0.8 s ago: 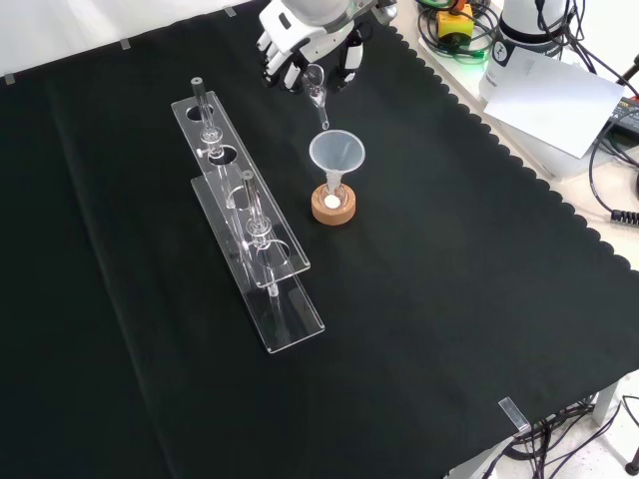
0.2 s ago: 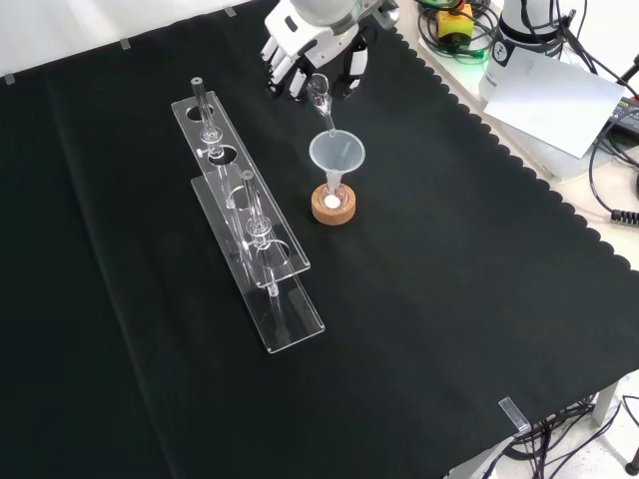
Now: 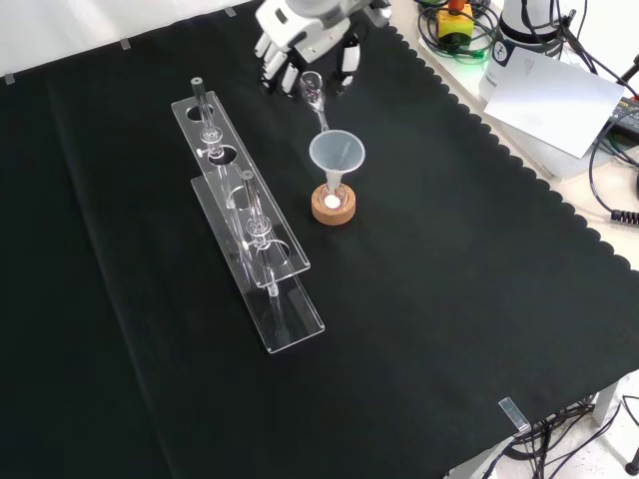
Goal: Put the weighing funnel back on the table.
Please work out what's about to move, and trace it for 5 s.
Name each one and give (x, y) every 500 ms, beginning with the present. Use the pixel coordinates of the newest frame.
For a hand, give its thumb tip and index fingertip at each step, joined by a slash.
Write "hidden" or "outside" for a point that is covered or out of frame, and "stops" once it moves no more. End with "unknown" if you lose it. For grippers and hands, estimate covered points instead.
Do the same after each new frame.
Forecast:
glass weighing funnel: (315, 97) (284, 74) (284, 94) (281, 109) (276, 120) (274, 133) (274, 141) (274, 149) (273, 152) stops
white robot hand: (334, 91)/(296, 96) (305, 72)/(263, 69) (304, 91)/(264, 91) (300, 105)/(262, 107) (295, 116)/(256, 117) (293, 129)/(254, 129) (292, 137)/(254, 137) (291, 145)/(254, 145) (292, 146)/(251, 145) (294, 141)/(247, 140) (296, 137)/(242, 135)

